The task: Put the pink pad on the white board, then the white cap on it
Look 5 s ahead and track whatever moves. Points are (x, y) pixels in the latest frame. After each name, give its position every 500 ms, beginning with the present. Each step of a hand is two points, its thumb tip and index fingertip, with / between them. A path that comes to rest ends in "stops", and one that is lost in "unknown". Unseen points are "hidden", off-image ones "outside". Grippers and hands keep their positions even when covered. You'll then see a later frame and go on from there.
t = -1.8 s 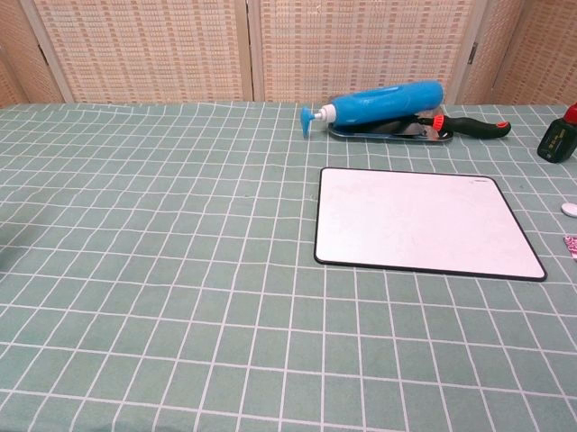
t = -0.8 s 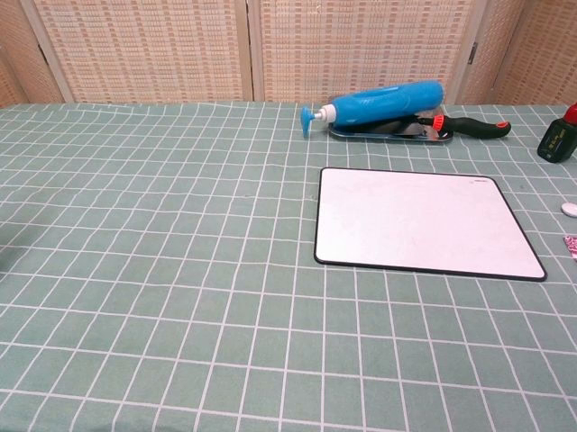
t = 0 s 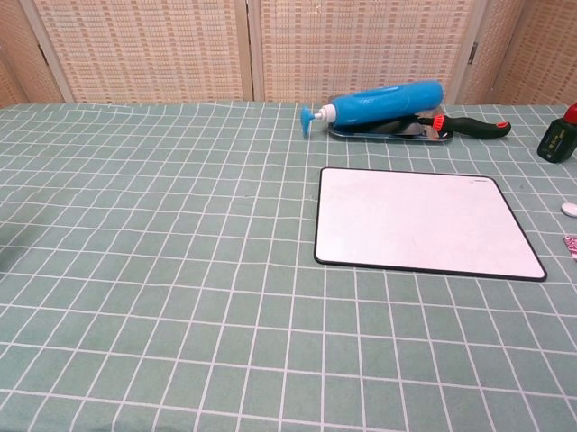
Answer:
pink patterned pad: (573, 247) (573, 247) (573, 247) (573, 247) (573, 247) (573, 247) (573, 247) (573, 247) (573, 242) (525, 213) (447, 190)
right robot hand: outside outside outside outside outside outside outside outside outside (522, 213)/(491, 180) (472, 208)/(446, 176)

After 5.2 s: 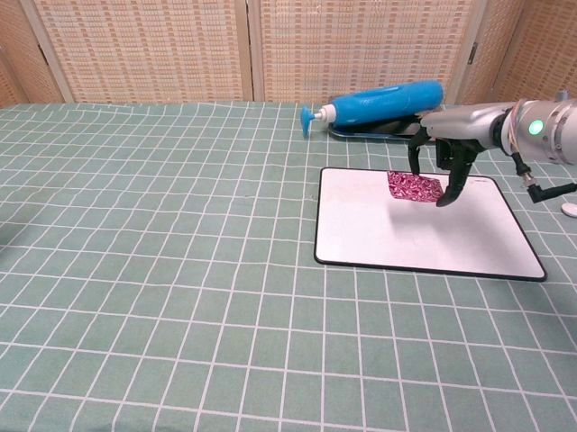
pink patterned pad: (416, 187) (424, 204) (427, 211) stops
white round cap: (571, 210) (571, 210) (571, 210) (571, 210) (571, 210) (571, 210) (571, 210) (571, 210) (571, 209) (570, 206) (532, 194)
right robot hand: (439, 204)/(416, 173) (448, 215)/(423, 182) (458, 204)/(431, 169) (566, 185)/(546, 154) (575, 216)/(570, 186) (575, 218)/(568, 191) (575, 220)/(570, 195) (575, 222)/(570, 199) (573, 220)/(565, 201) (570, 217)/(563, 198) (533, 204)/(524, 186)

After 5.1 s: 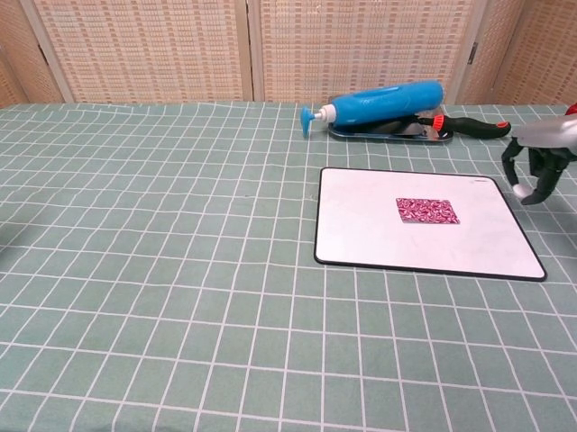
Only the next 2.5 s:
white round cap: (523, 192) (450, 194) (442, 199) (433, 208) stops
right robot hand: (524, 202)/(515, 184) (452, 205)/(443, 187) (444, 209)/(434, 190) (451, 205)/(433, 181) (494, 166)/(475, 136) outside

